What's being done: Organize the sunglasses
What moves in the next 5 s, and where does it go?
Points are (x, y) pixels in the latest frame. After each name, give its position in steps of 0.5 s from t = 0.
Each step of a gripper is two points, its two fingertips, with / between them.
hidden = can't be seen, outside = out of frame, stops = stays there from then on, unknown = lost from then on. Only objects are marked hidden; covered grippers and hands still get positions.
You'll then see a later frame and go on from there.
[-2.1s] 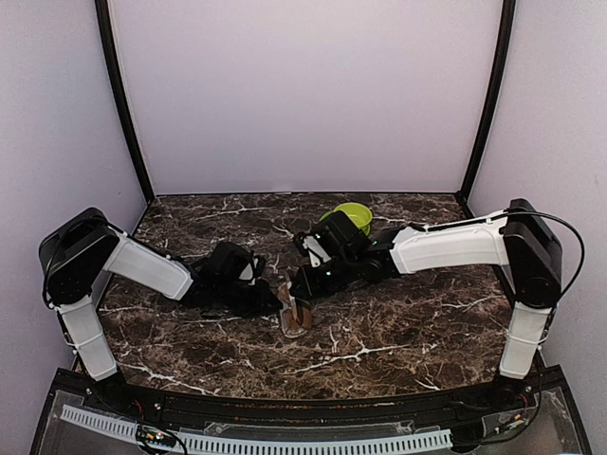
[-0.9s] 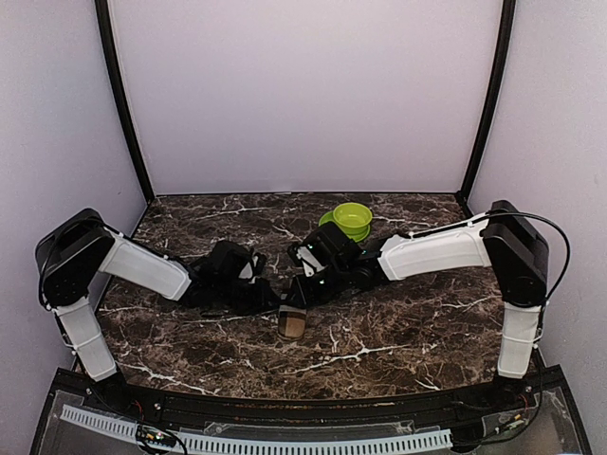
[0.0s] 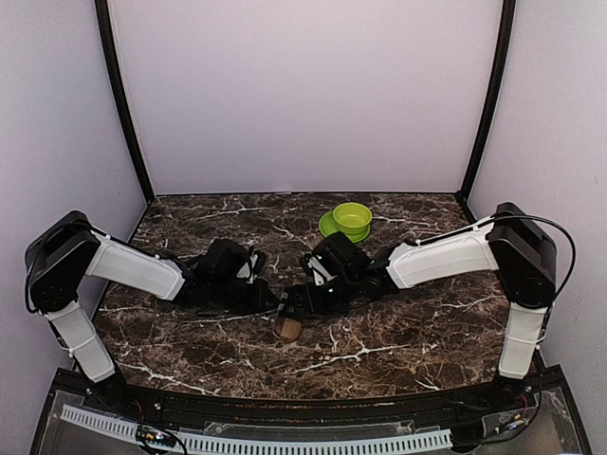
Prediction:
brown plaid glasses case: (292, 313) (295, 312) (299, 312) (302, 310) (305, 308) (306, 307) (307, 307) (307, 307) (307, 307) (308, 308) (317, 307)
robot's left gripper: (278, 306)/(280, 305) (284, 306)/(286, 306) (284, 307)/(286, 307) (278, 300)/(288, 299) (277, 318)/(289, 321) (286, 325)/(297, 331) (288, 323)/(299, 328) (290, 324)/(301, 328) (289, 325)/(302, 329) (273, 316)/(287, 317) (278, 312)/(290, 310)
robot's right gripper: (283, 313)/(314, 311) (283, 317)/(313, 318) (287, 316)/(310, 318) (294, 315)/(315, 316) (298, 312)/(317, 315) (300, 308)/(318, 313) (301, 308)/(318, 313) (301, 308)/(318, 313) (301, 307)/(318, 314) (303, 310)/(319, 312) (311, 314)/(330, 311)

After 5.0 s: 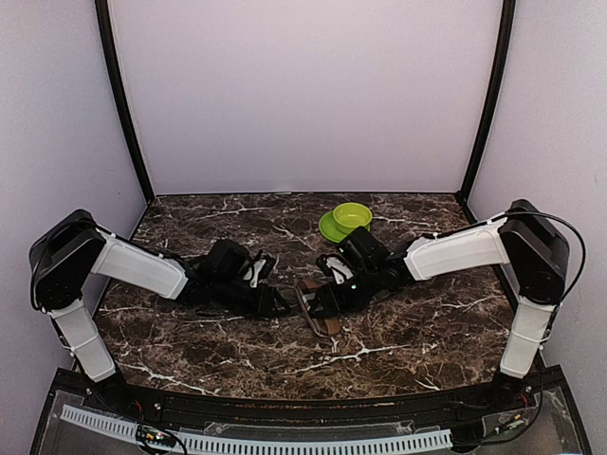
brown plaid glasses case: (318, 307) (317, 307) (317, 308) (317, 308) (319, 308) (326, 310) (327, 312) (327, 314) stops
robot's left gripper: (278, 313)/(290, 311) (276, 310)/(288, 308) (271, 308)/(284, 307) (270, 309)/(284, 307) (266, 308)/(280, 307) (262, 291)/(277, 291) (262, 291)/(277, 290) (264, 294)/(278, 294) stops
robot's right gripper: (311, 314)/(330, 311) (308, 317)/(330, 308) (308, 318)/(330, 306) (305, 324)/(335, 310) (310, 323)/(334, 308) (322, 326)/(340, 311) (320, 334)/(344, 311) (329, 337)/(349, 316) (335, 336)/(353, 318) (344, 341)/(364, 321) (351, 338)/(361, 327)

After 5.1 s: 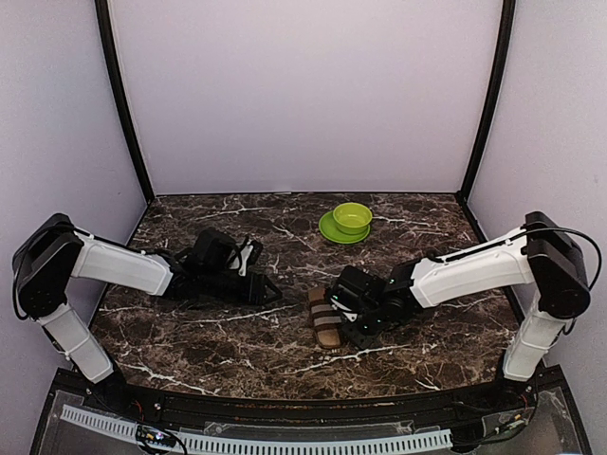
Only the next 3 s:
robot's left gripper: (267, 297)/(281, 296) (271, 300)/(284, 299) (287, 306)/(301, 306) (272, 292)/(290, 296) (202, 229)/(239, 231) (158, 206)/(197, 207) (153, 201)/(192, 204)
robot's right gripper: (349, 339)/(362, 326) (340, 343)/(357, 327) (337, 330)/(356, 317) (351, 302)/(379, 293) (381, 256)/(419, 253) (409, 217)/(450, 219) (424, 209)/(465, 213)

